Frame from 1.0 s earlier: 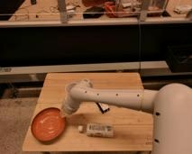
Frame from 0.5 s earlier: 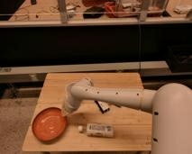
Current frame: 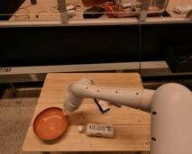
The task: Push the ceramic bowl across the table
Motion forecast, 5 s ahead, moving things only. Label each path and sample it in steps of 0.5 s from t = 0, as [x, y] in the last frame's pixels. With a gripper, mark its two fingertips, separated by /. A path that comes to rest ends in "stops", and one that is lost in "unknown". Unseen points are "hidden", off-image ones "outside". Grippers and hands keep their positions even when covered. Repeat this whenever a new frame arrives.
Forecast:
orange ceramic bowl: [51, 124] [52, 123] [53, 125] [54, 122] [56, 119] [60, 117] [64, 116] [68, 112] [72, 111] [78, 110] [82, 109]
robot's right gripper: [63, 115]/[63, 114] [64, 115]/[63, 113] [63, 114]/[62, 113] [64, 114]/[64, 113] [68, 112]/[68, 111] [72, 109]/[71, 108] [74, 107]/[74, 106] [80, 107]/[79, 106] [81, 107]/[80, 106] [86, 106]/[85, 105] [89, 106]/[89, 105]

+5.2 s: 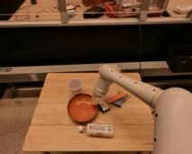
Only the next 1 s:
orange ceramic bowl: [83, 108] [88, 106] [93, 102]
black and white box: [101, 103] [105, 102] [111, 100]
robot's right gripper: [92, 105]/[92, 104] [96, 104]/[96, 103] [102, 102]/[101, 101]

